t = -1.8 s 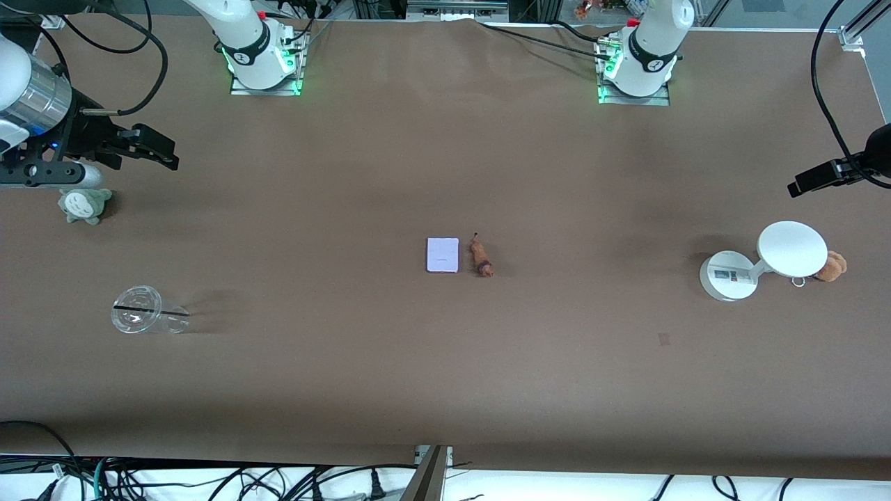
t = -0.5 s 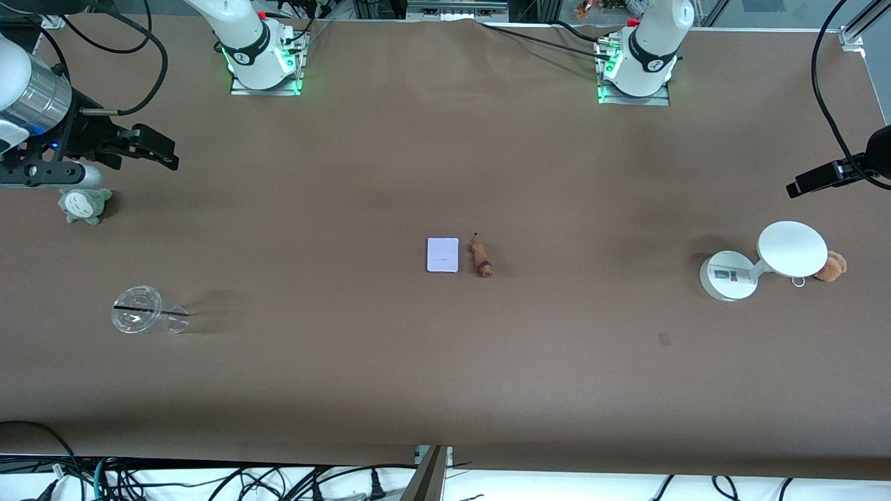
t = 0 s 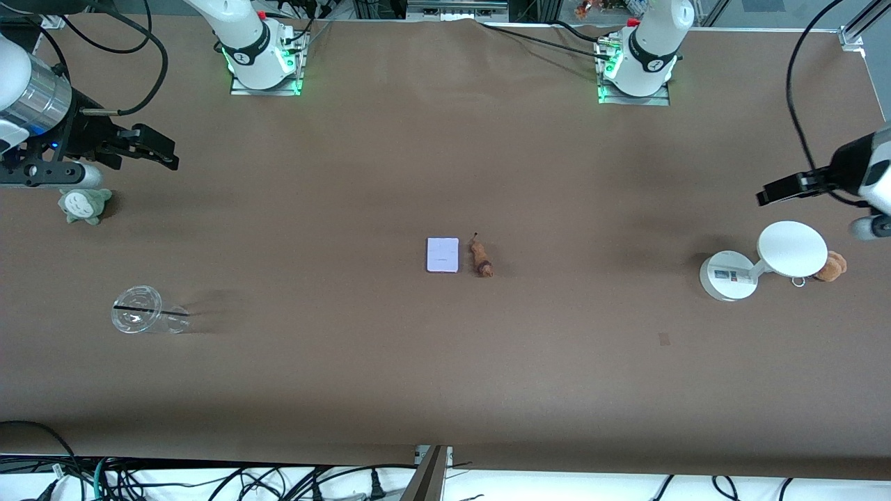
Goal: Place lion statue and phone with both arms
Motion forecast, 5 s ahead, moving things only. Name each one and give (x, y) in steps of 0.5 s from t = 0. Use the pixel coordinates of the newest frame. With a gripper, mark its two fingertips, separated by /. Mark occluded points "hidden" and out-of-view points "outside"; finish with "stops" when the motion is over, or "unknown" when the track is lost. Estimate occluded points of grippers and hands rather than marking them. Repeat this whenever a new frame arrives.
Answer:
robot's left gripper: (763, 198)/(813, 188) (678, 232)/(727, 225) (582, 265)/(628, 258) (519, 271)/(560, 261) (482, 265)/(520, 254) (468, 268)/(504, 259) (464, 264)/(499, 255) (470, 263)/(493, 257) (477, 265)/(490, 261) (517, 278)/(532, 274) (569, 292)/(584, 288)
robot's right gripper: (122, 165)/(174, 165) (122, 165)/(174, 165) (122, 165)/(174, 165) (122, 165)/(174, 165) (122, 165)/(174, 165) (122, 165)/(174, 165) (141, 184)/(190, 185) (148, 193)/(196, 194) (147, 191)/(196, 192) (152, 192)/(200, 191) (241, 202)/(286, 207)

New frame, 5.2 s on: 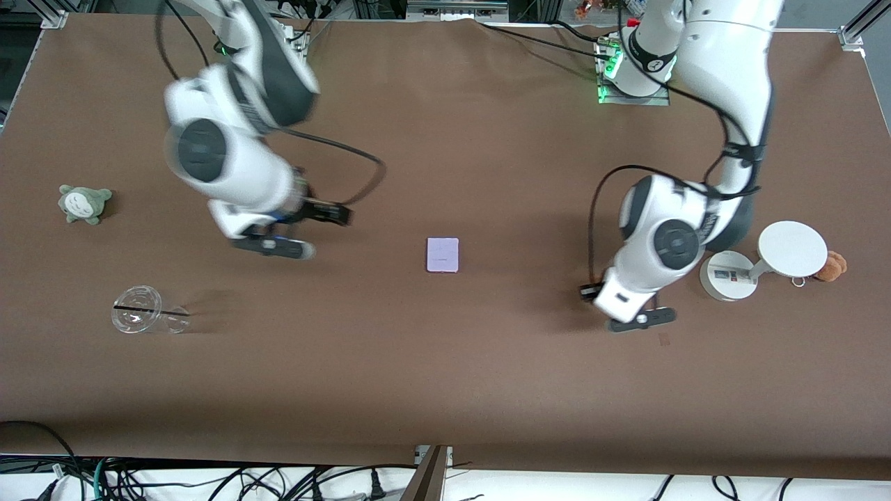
lavender folded phone: (443, 255) (443, 255) (443, 255) (443, 255) (412, 261) (365, 272) (317, 282) (291, 285) (282, 283) (272, 280) (270, 280)
robot's left gripper: (596, 296)/(611, 293) (665, 275)/(680, 273) (683, 273)/(697, 271) (678, 275)/(692, 274) (674, 277)/(689, 275) (665, 279)/(703, 276) (691, 270)/(735, 268) (754, 192)/(807, 189) (739, 186)/(792, 183) (746, 189)/(800, 185) (751, 190)/(807, 185)
robot's right gripper: (300, 213)/(343, 221) (393, 235)/(430, 244) (420, 240)/(456, 242) (428, 243)/(462, 243) (429, 247)/(460, 247) (403, 258)/(434, 258) (314, 273)/(349, 272) (256, 274)/(289, 274) (253, 271)/(284, 272) (258, 268)/(288, 270) (246, 266)/(282, 268)

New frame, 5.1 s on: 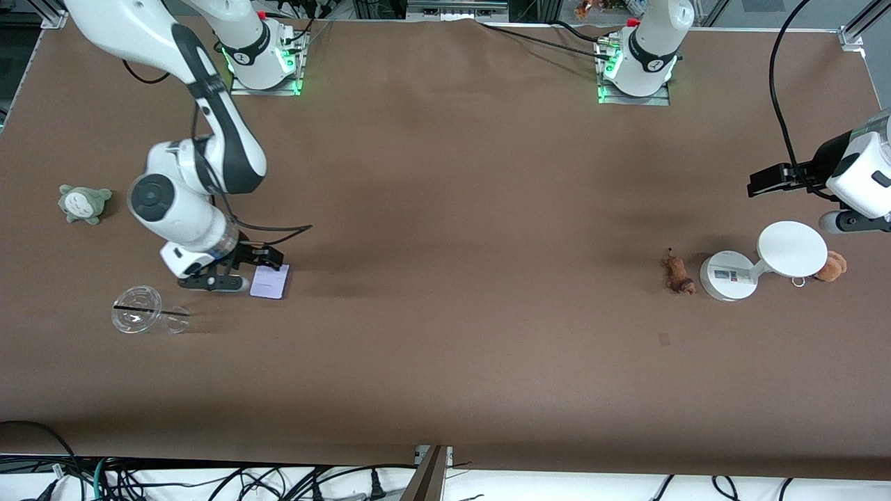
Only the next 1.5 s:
robot's right gripper: (239, 265)/(276, 267) (197, 234)/(240, 237) (159, 181)/(205, 183) (139, 154)/(187, 155)

